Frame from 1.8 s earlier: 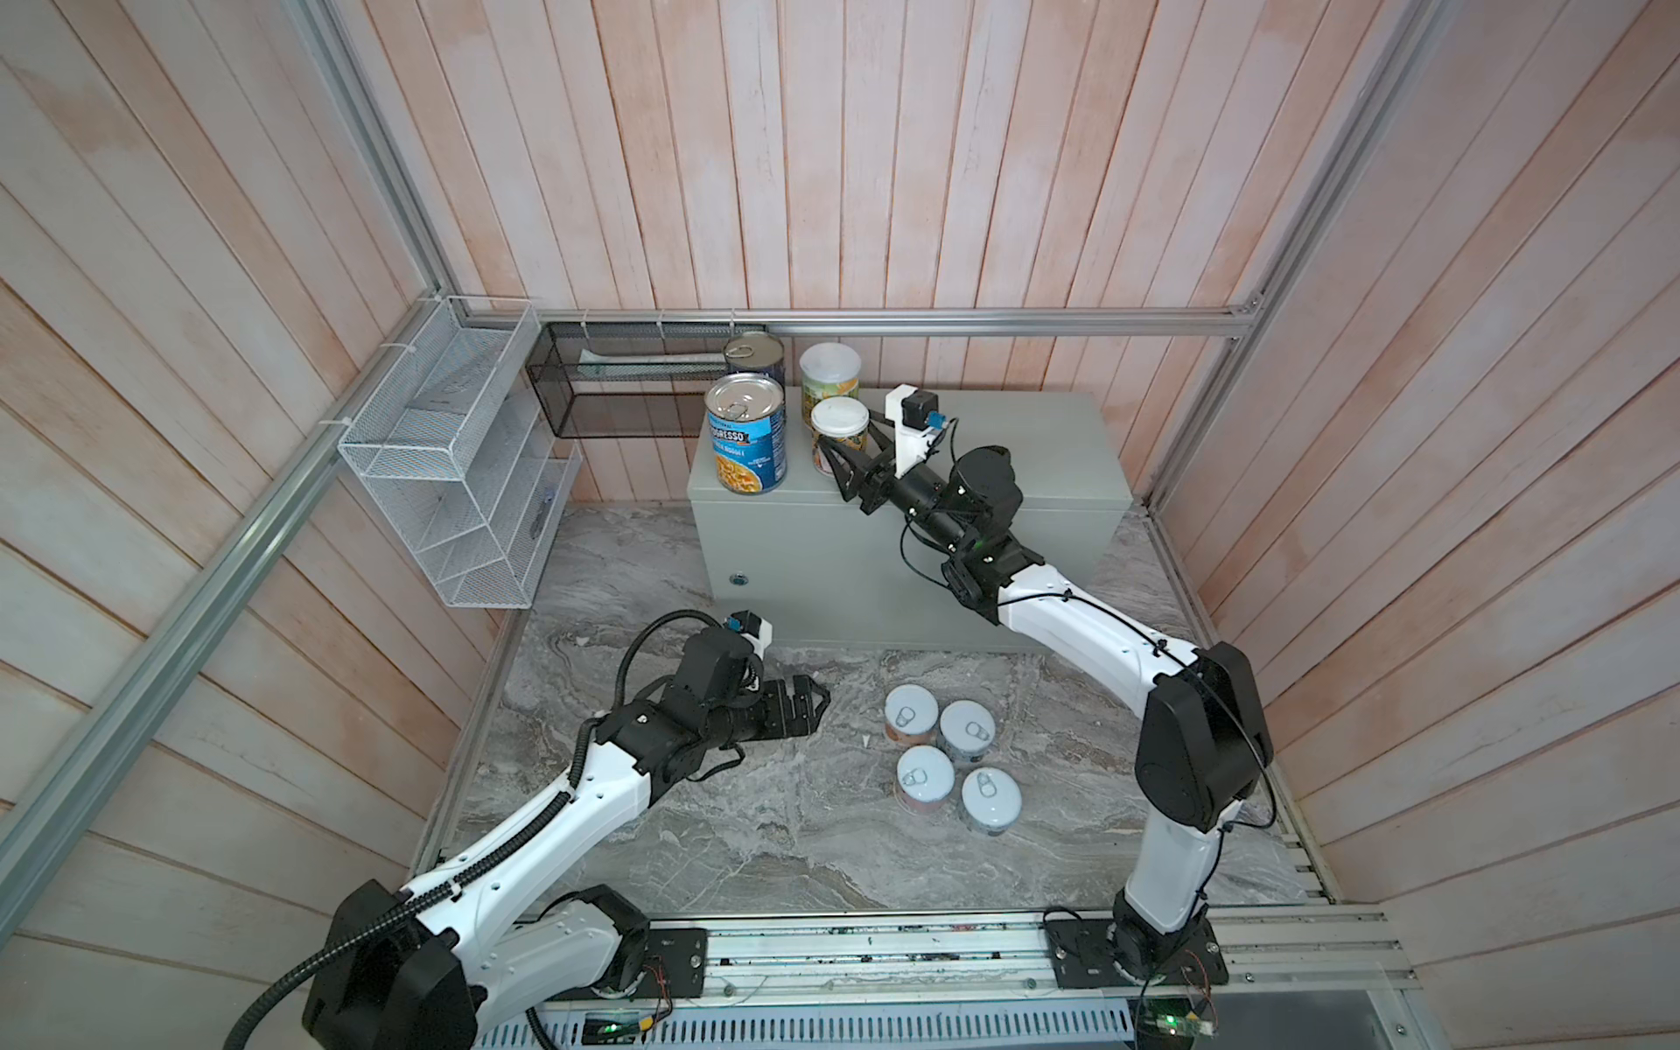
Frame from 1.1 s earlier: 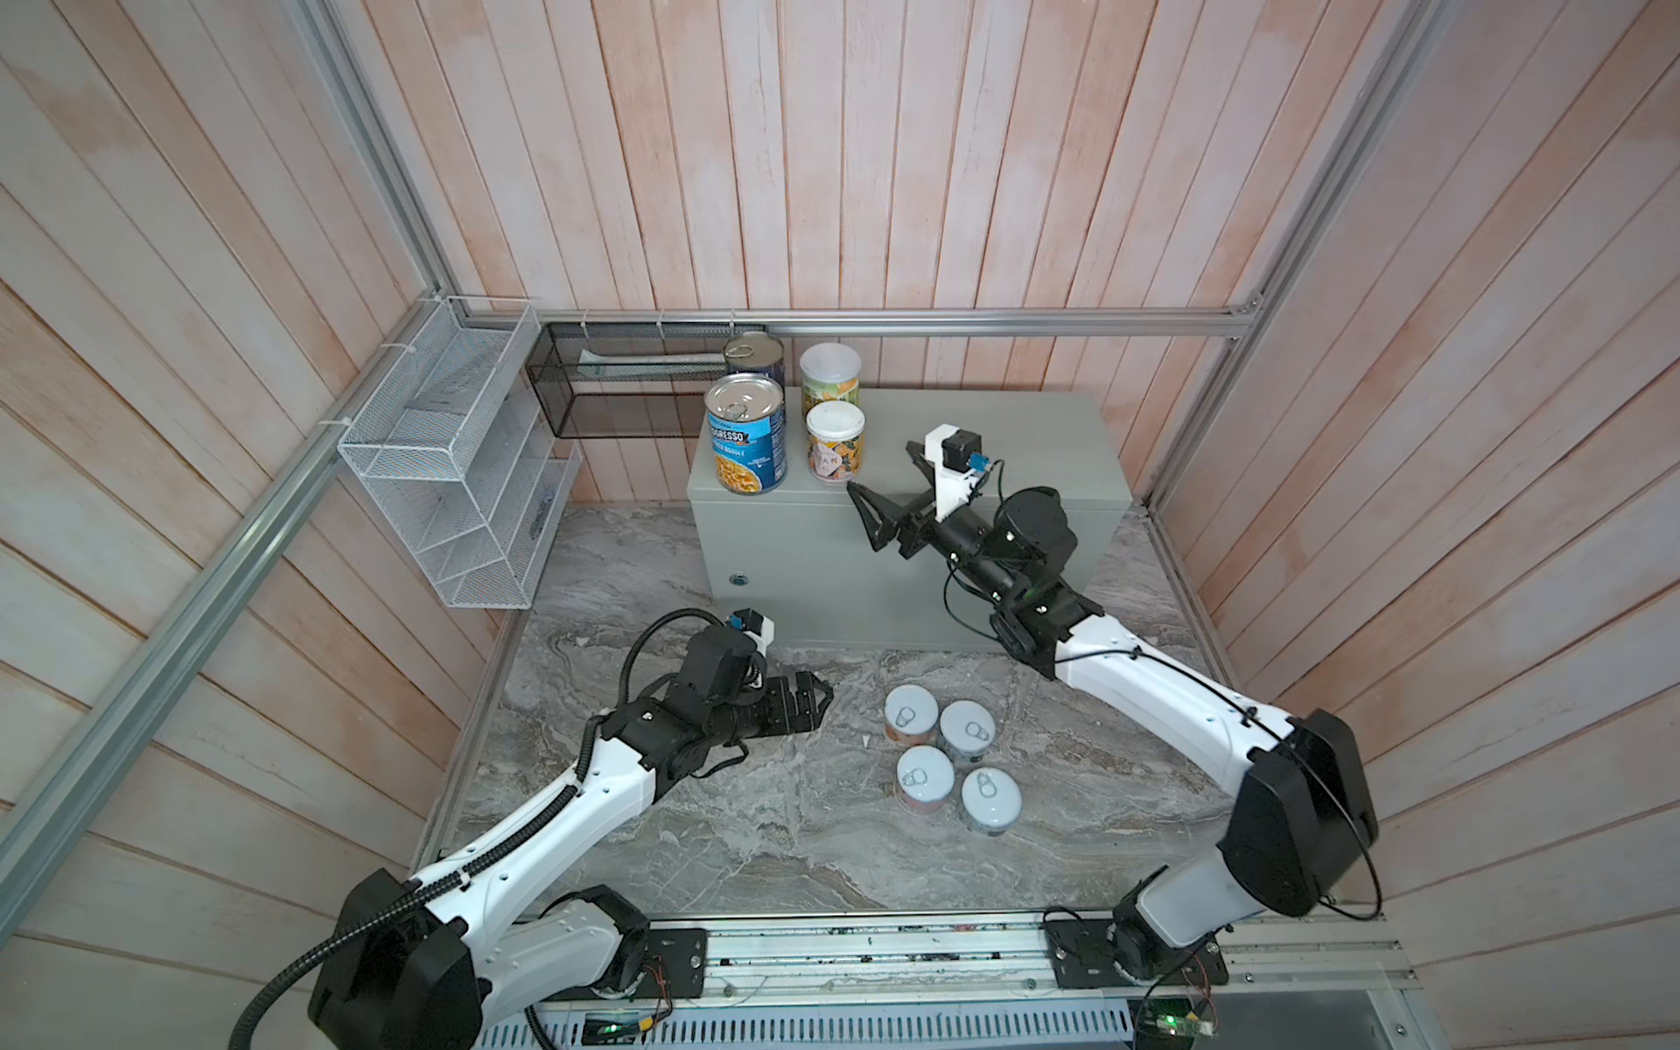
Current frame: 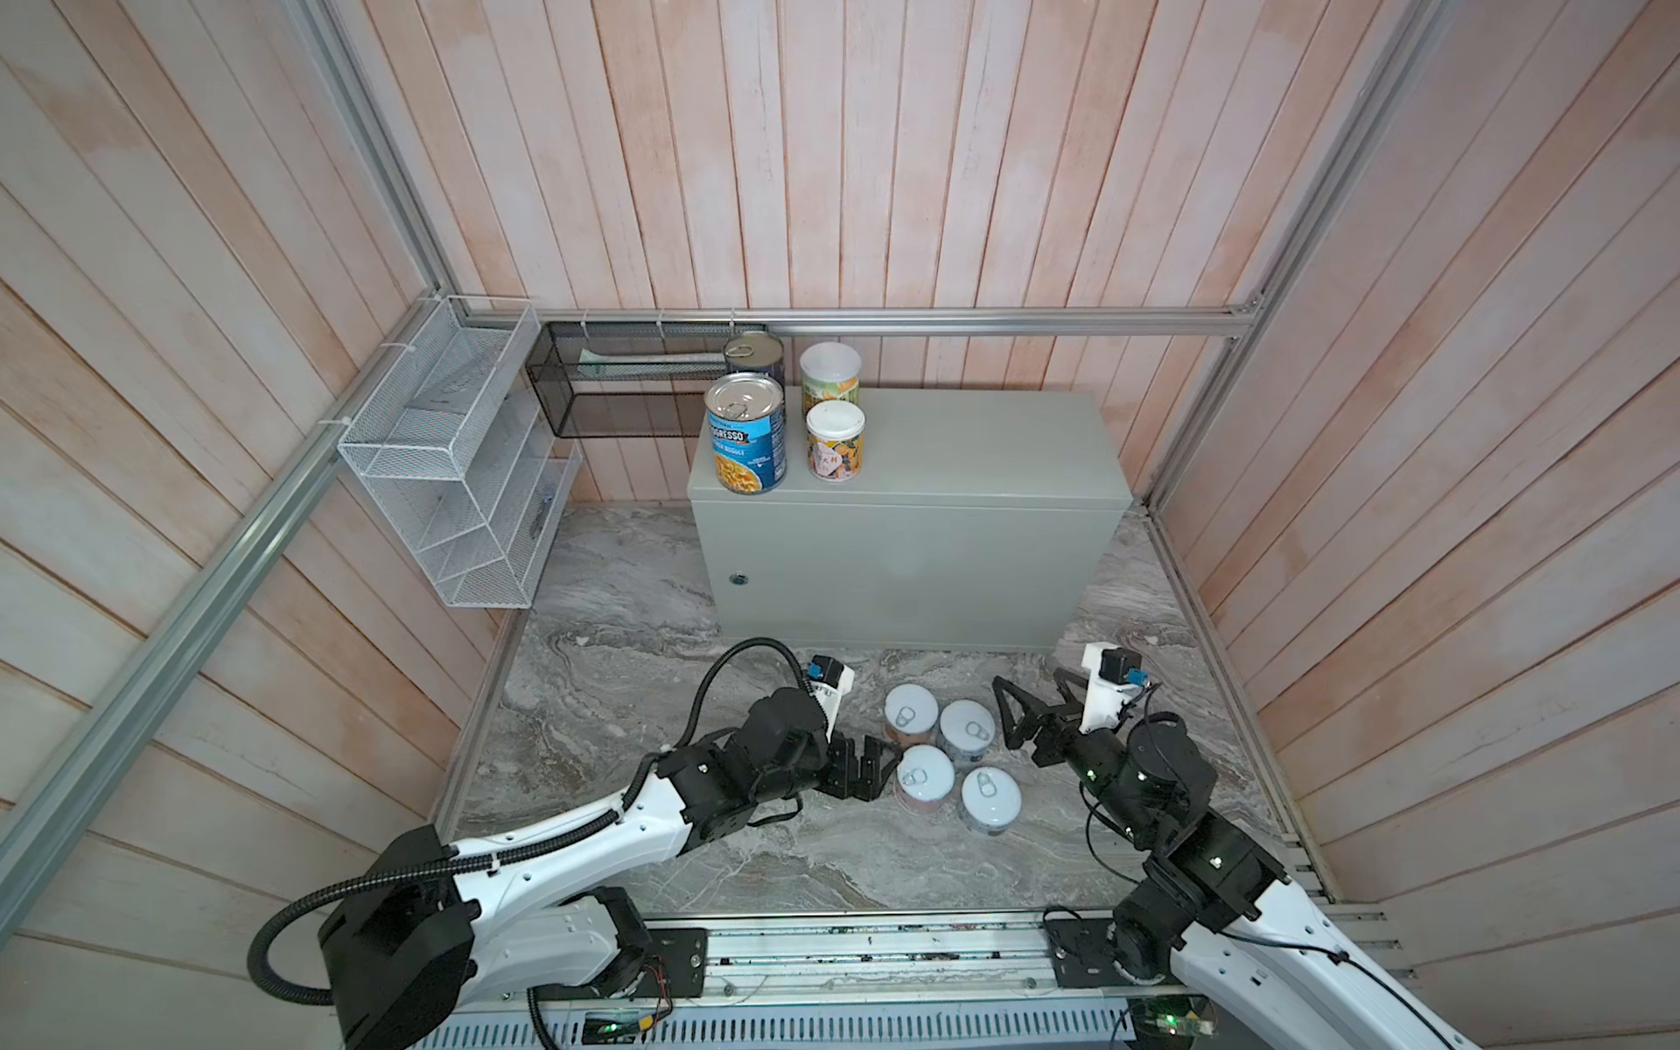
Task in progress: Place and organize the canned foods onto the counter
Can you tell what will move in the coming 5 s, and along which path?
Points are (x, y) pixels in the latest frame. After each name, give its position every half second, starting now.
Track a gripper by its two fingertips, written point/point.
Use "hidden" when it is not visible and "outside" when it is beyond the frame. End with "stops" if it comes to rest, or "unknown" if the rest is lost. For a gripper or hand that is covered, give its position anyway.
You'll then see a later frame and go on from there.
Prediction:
pink can: (924, 777) (924, 777) (924, 777) hidden hidden hidden hidden hidden hidden (862, 715) (850, 699)
robot's left gripper: (845, 739)/(902, 755) (872, 756)/(930, 781) (904, 756)/(958, 784) (911, 757)/(960, 786) (913, 755)/(959, 782) (910, 753)/(960, 781) (908, 753)/(957, 780) (893, 764)/(938, 790) (882, 743)/(930, 768) (831, 703)/(881, 716) (817, 690)/(865, 698)
robot's right gripper: (997, 680)/(1055, 673) (995, 690)/(1052, 688) (995, 691)/(1052, 689) (990, 693)/(1048, 692) (992, 692)/(1049, 692) (992, 690)/(1049, 694) (984, 691)/(1039, 696) (984, 691)/(1038, 697) (975, 692)/(1027, 694) (929, 717)/(978, 689) (879, 739)/(923, 682)

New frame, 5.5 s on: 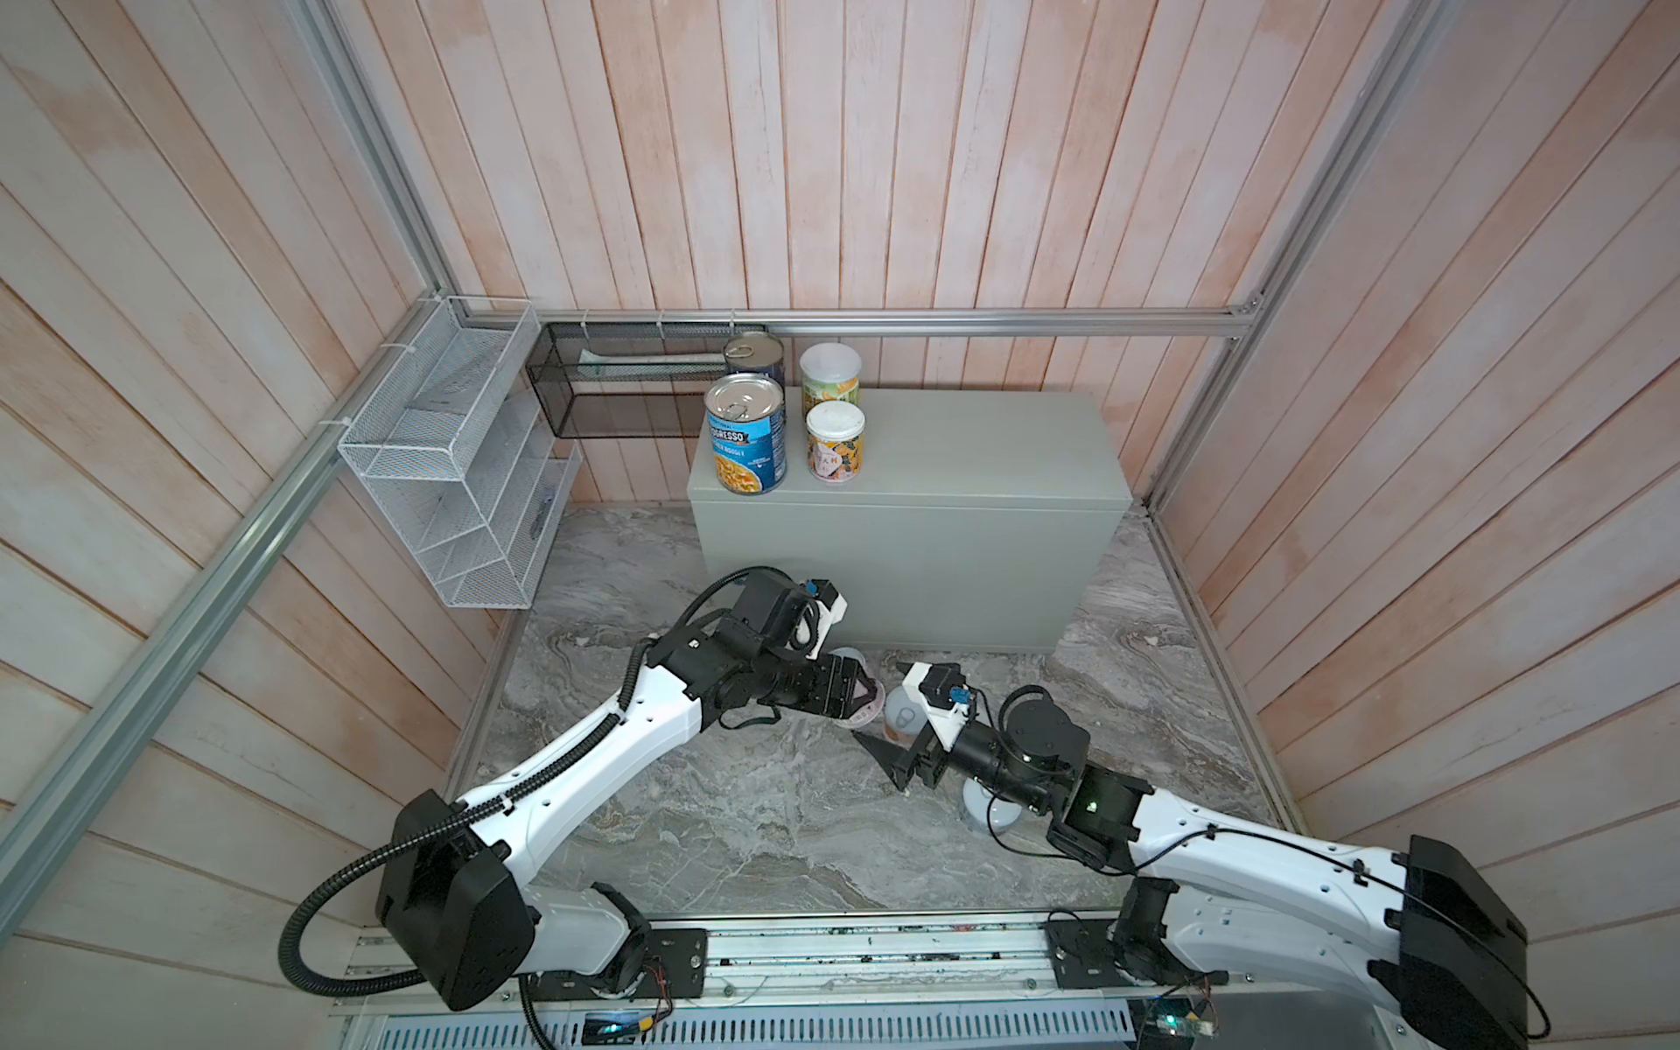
pink can: (850, 688) (864, 688) (869, 685) (869, 687) (869, 688) (871, 686) (874, 683) (880, 682) (901, 672) (917, 657) (930, 634)
robot's left gripper: (829, 686)/(873, 694) (841, 687)/(883, 695) (845, 685)/(887, 692) (845, 689)/(886, 696) (847, 690)/(887, 696) (844, 688)/(886, 693) (843, 682)/(893, 689) (832, 672)/(886, 679) (795, 664)/(852, 667) (781, 676)/(837, 675) (783, 681)/(839, 683)
robot's right gripper: (854, 731)/(896, 668) (849, 723)/(891, 663) (846, 719)/(885, 665) (843, 718)/(880, 667) (840, 712)/(877, 664) (840, 708)/(874, 664) (842, 704)/(877, 663) (850, 703)/(886, 666) (875, 684)/(914, 653) (896, 672)/(937, 644) (905, 641)/(949, 616)

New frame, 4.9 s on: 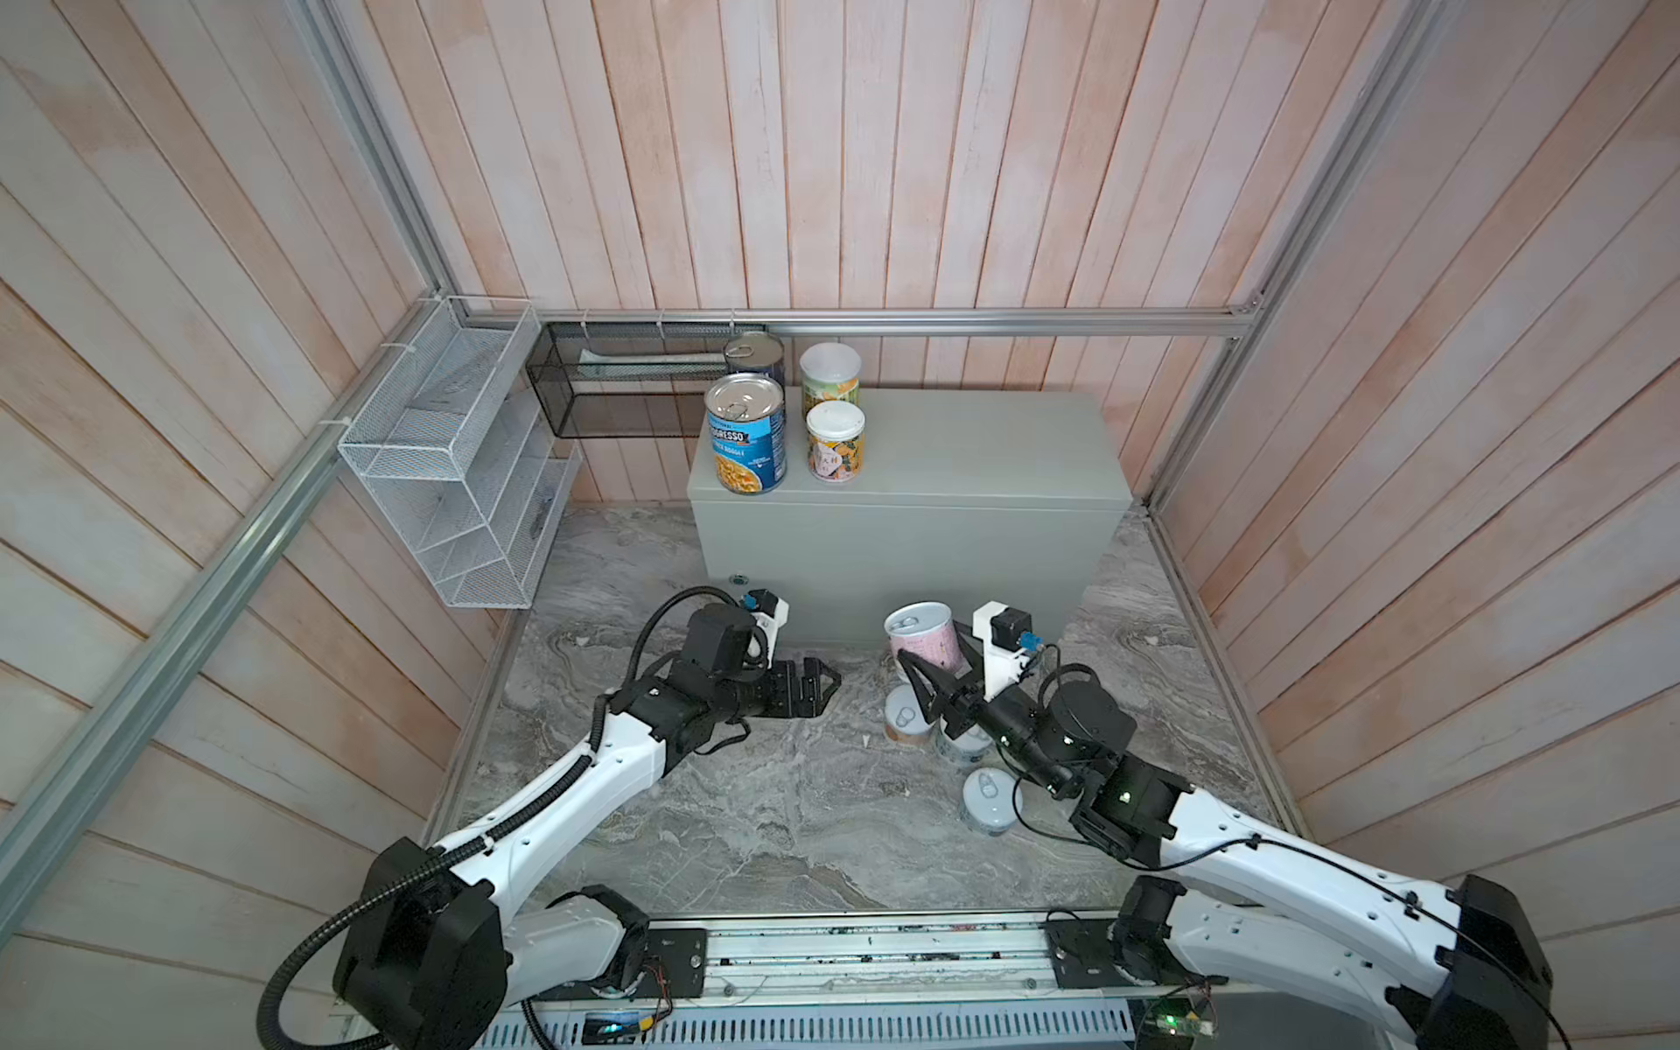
pink can: (924, 643) (955, 599) (985, 535) (990, 471) (942, 422) (911, 406) stops
robot's left gripper: (783, 680)/(839, 681) (784, 679)/(838, 684) (778, 680)/(828, 700) (776, 676)/(825, 702) (776, 676)/(825, 702) (775, 676)/(825, 702) (775, 678)/(825, 704) (777, 684)/(827, 708) (780, 685)/(831, 711) (806, 690)/(858, 721) (858, 692)/(909, 727)
robot's right gripper: (903, 651)/(945, 625) (925, 607)/(971, 587) (988, 525)/(1036, 518) (968, 464)/(1016, 460) (915, 407)/(964, 399) (881, 402)/(929, 393) (870, 402)/(931, 391) (902, 378)/(972, 365) (971, 468)/(1041, 453) (1013, 599)/(1079, 593) (997, 653)/(1056, 648)

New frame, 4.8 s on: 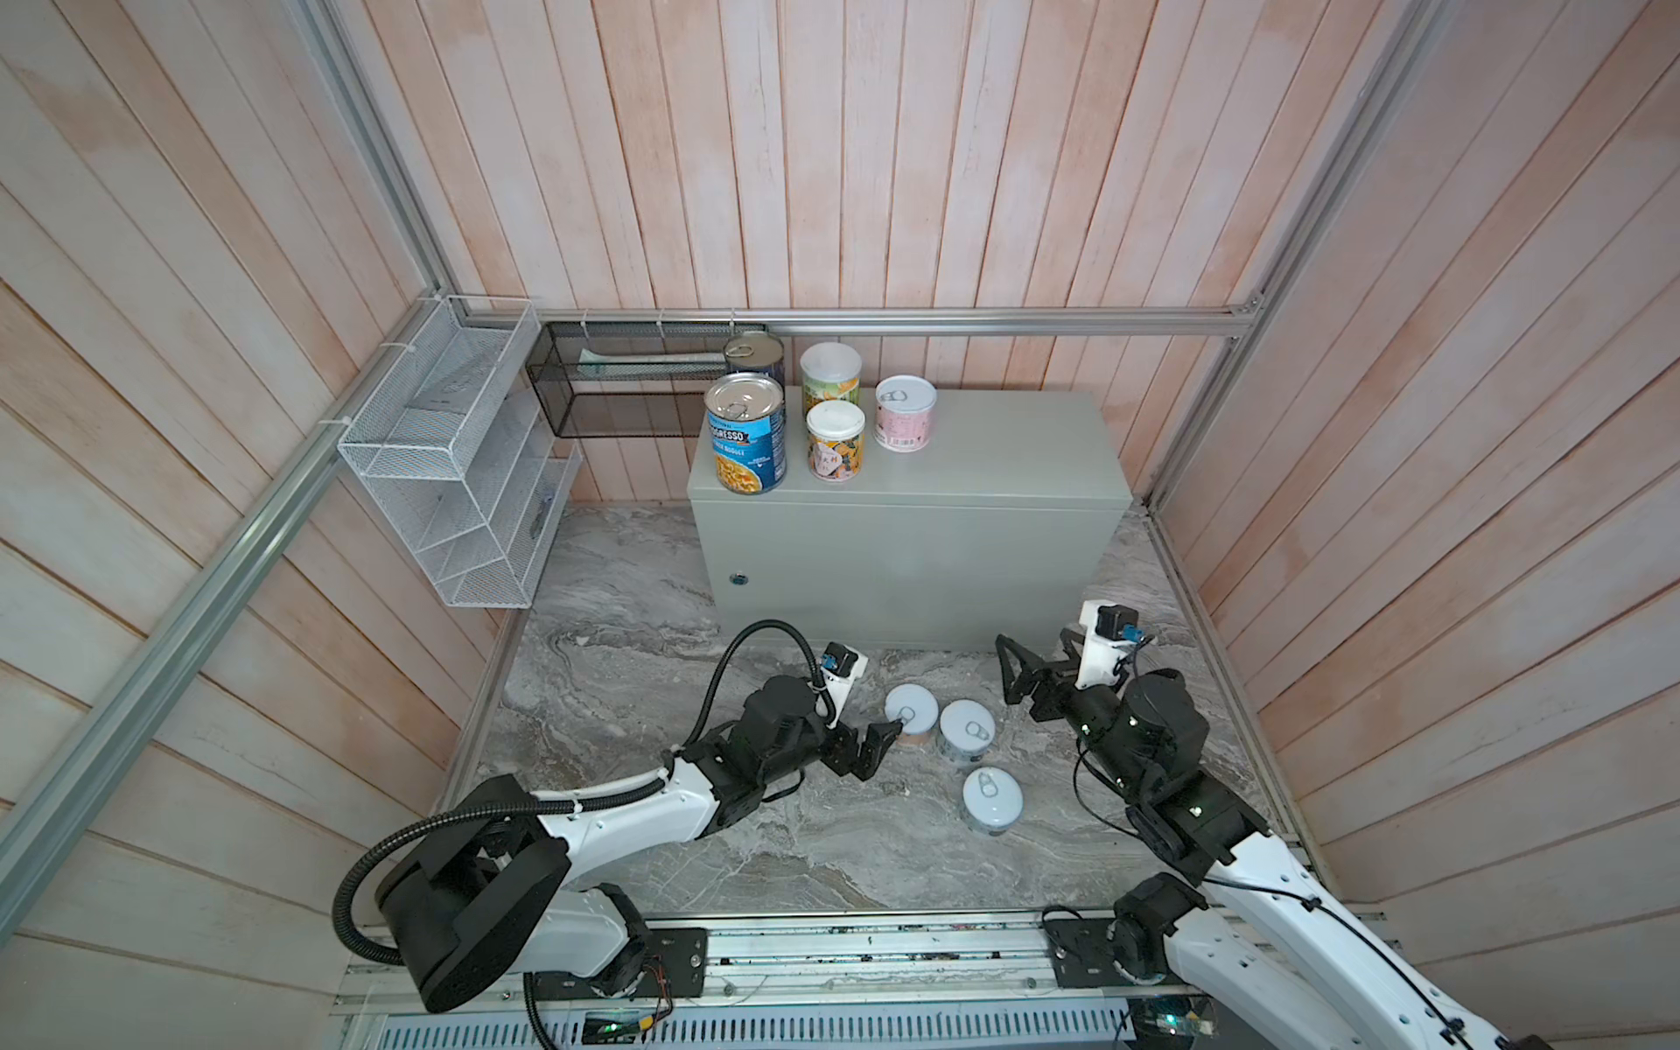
orange can: (911, 714) (911, 714) (912, 714) (917, 715) (918, 717) (909, 713) (895, 701) (887, 682) (900, 690) stops
robot's left gripper: (849, 691)/(899, 728) (870, 701)/(920, 735) (885, 698)/(932, 731) (899, 696)/(947, 732) (904, 698)/(942, 727) (894, 697)/(934, 724) (865, 686)/(908, 704) (864, 665)/(908, 680) (876, 675)/(918, 690) stops
robot's right gripper: (1000, 638)/(1062, 633) (999, 652)/(1058, 646) (1002, 656)/(1060, 652) (1009, 655)/(1069, 652) (1012, 655)/(1072, 653) (997, 664)/(1055, 657) (969, 676)/(1018, 654) (953, 697)/(998, 659) (917, 726)/(958, 678) (906, 720)/(948, 671) (903, 717)/(947, 669)

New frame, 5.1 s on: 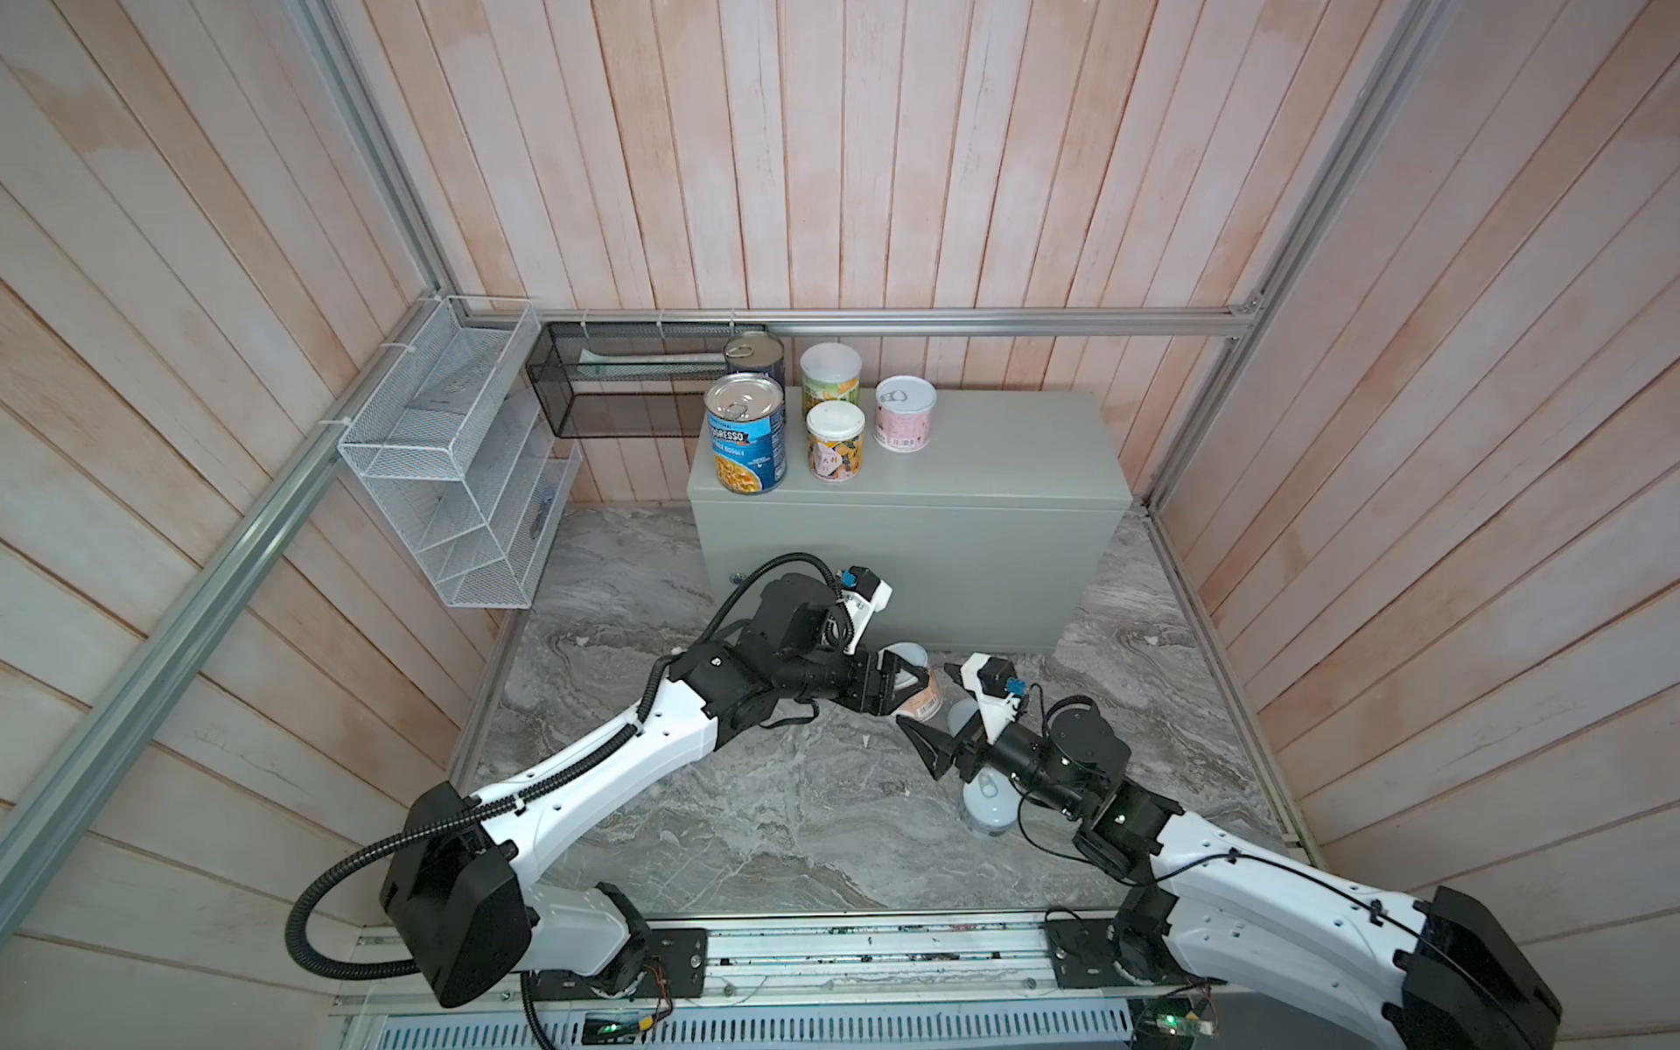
orange can: (911, 682) (918, 693) (925, 700) (928, 696) (933, 691) (944, 687) (953, 680) (961, 660) (970, 631) (978, 602) (976, 531)
robot's left gripper: (887, 669)/(926, 683) (895, 685)/(935, 703) (901, 688)/(940, 708) (905, 685)/(944, 703) (903, 687)/(951, 708) (892, 685)/(946, 706) (863, 682)/(917, 702) (849, 669)/(906, 688) (838, 666)/(897, 683) (839, 665)/(894, 691) (837, 682)/(888, 714)
robot's right gripper: (899, 716)/(945, 668) (889, 722)/(936, 671) (887, 719)/(934, 668) (892, 711)/(927, 673) (900, 700)/(939, 667) (911, 694)/(954, 665) (924, 690)/(968, 665) (925, 678)/(969, 655) (938, 665)/(983, 640) (954, 625)/(1002, 598) (927, 541)/(976, 513)

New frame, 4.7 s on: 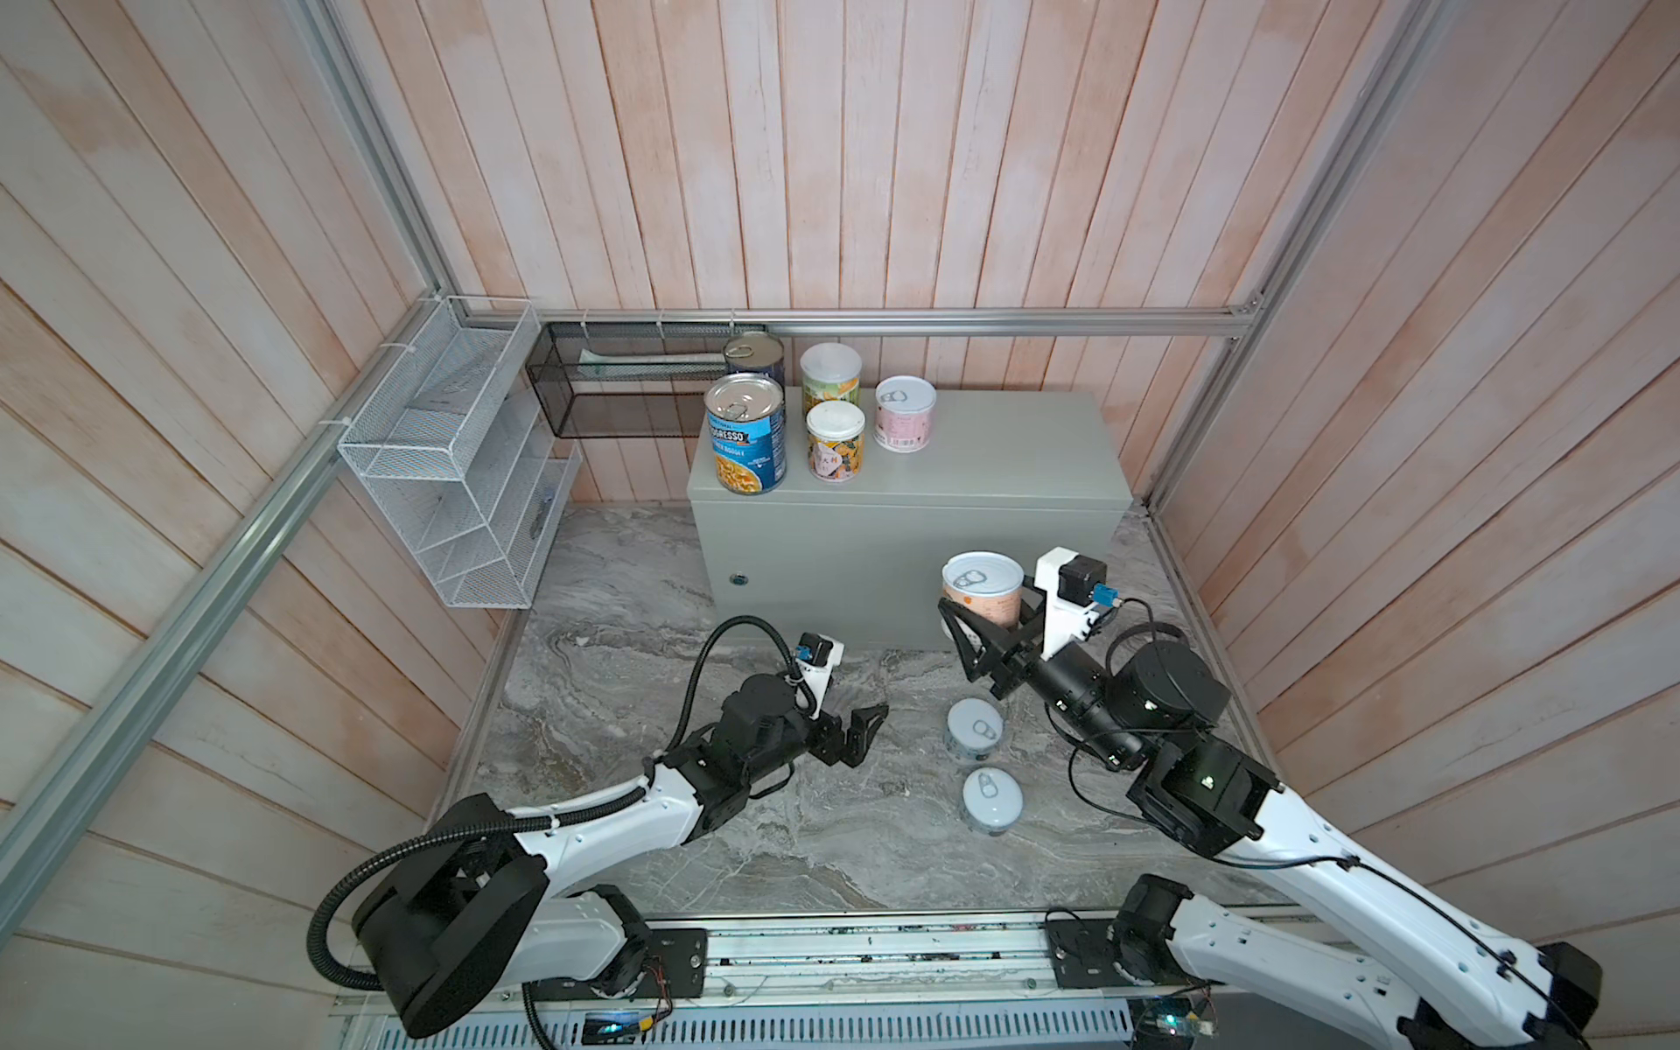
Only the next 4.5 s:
orange can: (982, 591) (972, 491) (942, 436) (924, 445) stops
robot's left gripper: (834, 680)/(886, 711) (838, 679)/(889, 712) (839, 678)/(890, 712) (841, 682)/(891, 715) (843, 685)/(892, 718) (845, 690)/(893, 722) (847, 692)/(895, 724) (848, 693)/(896, 725) (879, 706)/(925, 750) (903, 717)/(948, 765)
robot's right gripper: (943, 600)/(990, 571) (931, 490)/(980, 464) (905, 439)/(951, 421) (888, 451)/(931, 434) (880, 444)/(924, 427) (873, 442)/(930, 420) (885, 458)/(945, 433) (957, 520)/(1024, 499) (997, 635)/(1063, 626) (1005, 660)/(1068, 659)

